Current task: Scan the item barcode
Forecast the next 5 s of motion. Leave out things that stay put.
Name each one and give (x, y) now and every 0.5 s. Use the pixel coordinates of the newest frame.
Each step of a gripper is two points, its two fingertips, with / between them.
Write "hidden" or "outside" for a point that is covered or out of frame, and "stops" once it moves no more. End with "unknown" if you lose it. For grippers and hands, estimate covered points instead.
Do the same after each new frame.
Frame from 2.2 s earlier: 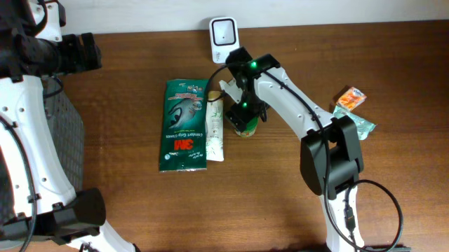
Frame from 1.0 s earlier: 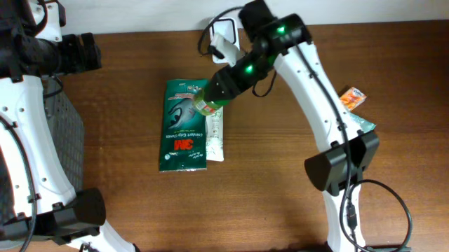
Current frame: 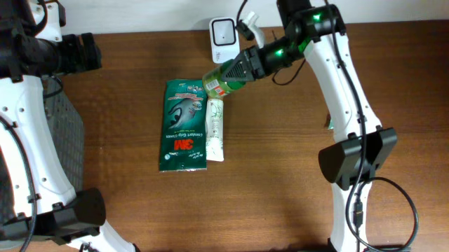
green-lidded jar: (223, 79) (223, 46) hidden hidden hidden hidden (296, 78) (342, 85) (342, 81) (339, 85) (339, 85)
robot's right gripper: (224, 78)/(231, 76) (221, 52)/(234, 42) (220, 21)/(230, 8) (221, 22)/(226, 7) (220, 20)/(226, 6) (236, 42)/(248, 29) (295, 78)/(310, 75) (341, 81)/(357, 82) (336, 75)/(350, 76) (325, 75)/(351, 79) (238, 83)/(267, 77)

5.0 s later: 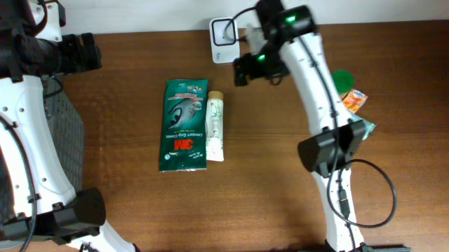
white tube with gold cap: (215, 126) (215, 126) (215, 126) (218, 127) (226, 129) (232, 138) (245, 139) (249, 138) stops
robot's right gripper: (238, 83)/(267, 77) (211, 114)/(229, 109) (212, 120)/(224, 118) (216, 119)/(216, 119) (230, 117)/(230, 117) (229, 138)/(229, 138) (247, 128)/(256, 126) (258, 115)/(270, 112) (256, 112)/(272, 105) (250, 135)/(266, 127) (246, 148)/(258, 143)

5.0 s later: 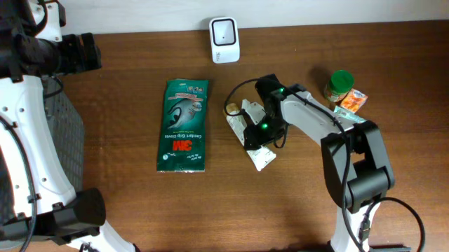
white tube with gold cap: (249, 138) (243, 131) (247, 112) (245, 65) (239, 22) (237, 37) (238, 41) (249, 55) (291, 86) (317, 122) (325, 130)
robot's right gripper: (246, 148)/(258, 143) (246, 142)/(246, 142) (250, 119)/(250, 119) (250, 80)/(250, 80) (243, 32)/(243, 32) (245, 45)/(245, 45) (245, 45)/(245, 45) (246, 57)/(246, 57) (294, 98)/(294, 98) (315, 134)/(316, 134) (306, 113)/(323, 115)

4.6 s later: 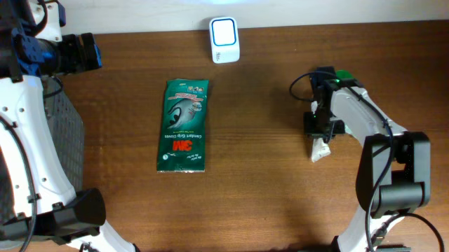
green 3M glove packet: (183, 126) (183, 126) (183, 126) (182, 128) (181, 131) (190, 131) (194, 132) stops
robot's left gripper: (58, 61)/(100, 53) (58, 61)/(100, 53) (58, 61)/(100, 53) (58, 61)/(100, 53) (58, 61)/(100, 53) (58, 61)/(100, 53) (58, 61)/(100, 53) (58, 61)/(100, 53) (58, 61)/(100, 53) (58, 61)/(100, 53) (95, 60)/(110, 56)
robot's right gripper: (316, 136)/(320, 137) (297, 103)/(315, 105) (219, 111)/(235, 113) (187, 124)/(202, 126) (190, 130)/(190, 130) (216, 114)/(216, 114) (226, 108)/(226, 108) (226, 107)/(226, 107) (226, 107)/(226, 107) (211, 107)/(226, 101) (214, 104)/(228, 102)

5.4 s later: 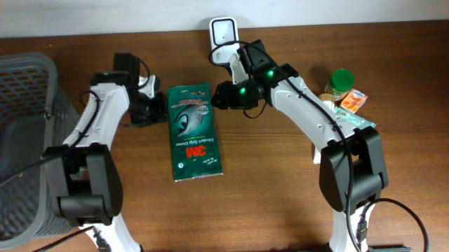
green 3M glove packet: (194, 132) (194, 132) (194, 132) (194, 132) (195, 131) (210, 131) (229, 130) (248, 130) stops
robot's left gripper: (168, 118)/(168, 118) (174, 124)/(174, 124) (175, 127)/(175, 127) (176, 127)/(176, 127) (177, 127)/(177, 127) (154, 126)/(169, 119) (153, 124)/(167, 118) (158, 121)/(170, 116) (211, 102)/(219, 102) (218, 98)/(221, 99) (216, 103)/(221, 105)
robot's right gripper: (212, 103)/(226, 104) (210, 114)/(221, 115) (206, 121)/(215, 124) (197, 119)/(203, 121) (194, 123)/(194, 123) (243, 96)/(243, 96) (268, 115)/(268, 115) (227, 117)/(244, 109) (256, 117)/(272, 116) (256, 122)/(269, 120) (232, 128)/(241, 127)

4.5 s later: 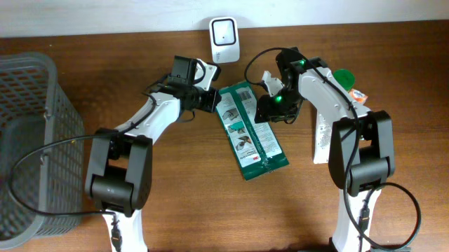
green 3M glove packet: (248, 130) (248, 130) (244, 130) (238, 131) (232, 131) (230, 132) (232, 134) (232, 132) (234, 129) (236, 119) (238, 121)
robot's left gripper: (218, 98)/(221, 99) (216, 103)/(221, 105) (216, 103)/(222, 105) (215, 103)/(222, 105) (214, 107)/(215, 108) (216, 115)/(216, 115) (215, 119)/(215, 119) (215, 119)/(215, 119) (211, 120)/(211, 120) (154, 67)/(155, 67) (95, 80)/(104, 78)
robot's right gripper: (256, 122)/(269, 120) (232, 128)/(241, 127) (271, 125)/(283, 124) (258, 137)/(269, 133) (252, 128)/(260, 128) (248, 124)/(256, 125) (241, 134)/(248, 135) (235, 123)/(237, 124) (239, 125)/(240, 125) (243, 113)/(243, 113) (245, 115)/(245, 115)

